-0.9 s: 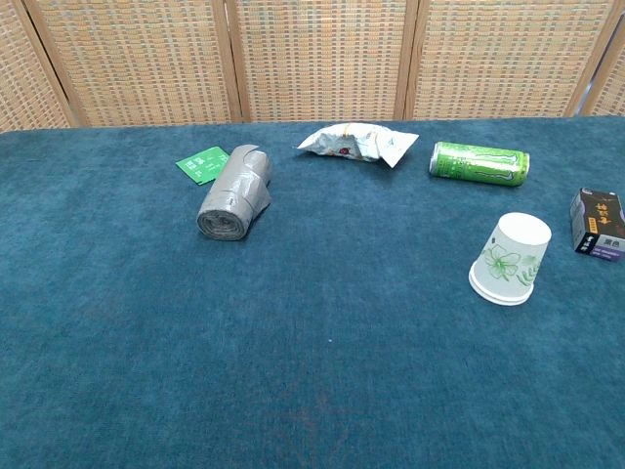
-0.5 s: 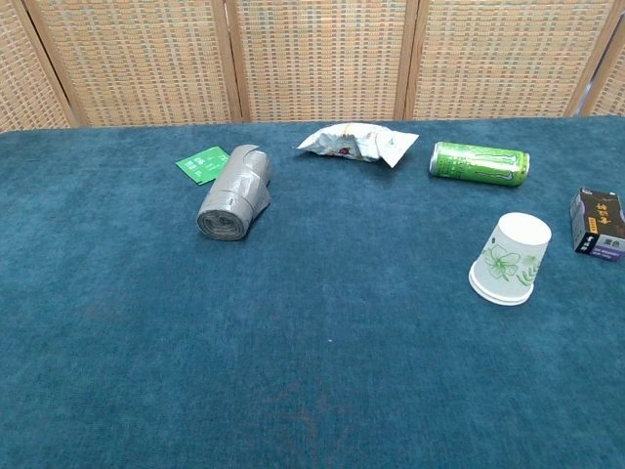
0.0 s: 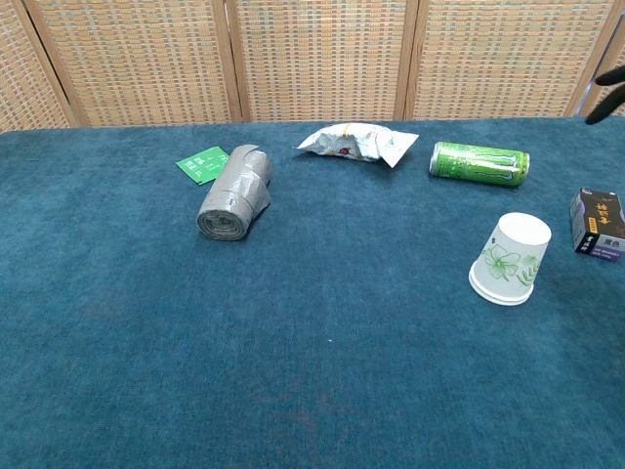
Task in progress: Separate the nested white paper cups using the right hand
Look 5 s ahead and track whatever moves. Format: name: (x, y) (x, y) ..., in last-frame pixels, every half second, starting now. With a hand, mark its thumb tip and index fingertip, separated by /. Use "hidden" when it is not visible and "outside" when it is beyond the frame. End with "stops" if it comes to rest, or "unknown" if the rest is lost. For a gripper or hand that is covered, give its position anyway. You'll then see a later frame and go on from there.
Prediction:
white paper cup with green flowers: (510, 258) (510, 258) (510, 258) (510, 258) (510, 258) (509, 259) (508, 254) (506, 241) (514, 198) (560, 178) (618, 207)
white paper cup with blue flowers: (508, 263) (508, 263) (508, 263) (508, 263) (508, 263) (508, 263) (505, 259) (493, 264) (488, 266) stops
black and white robot hand: (623, 188)/(587, 122) (541, 212)/(502, 152) (535, 234)/(501, 180) (528, 249)/(495, 197) (527, 254)/(497, 207) (527, 252)/(502, 216) (528, 247)/(501, 213) (528, 233)/(501, 198) (543, 191)/(509, 152) (595, 170)/(561, 130) (623, 201)/(618, 164)

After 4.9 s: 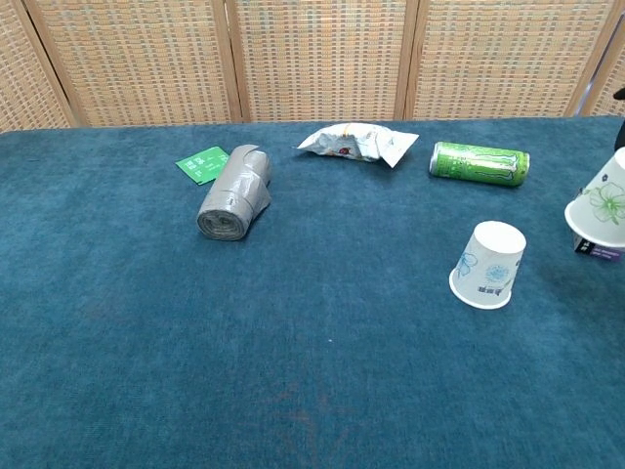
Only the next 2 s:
white paper cup with green flowers: (616, 196) (623, 248) (614, 258) (606, 267) (606, 267)
black and white robot hand: (623, 191)/(617, 153) (623, 245)/(620, 207) (623, 230)/(623, 184) (623, 217)/(623, 166) outside

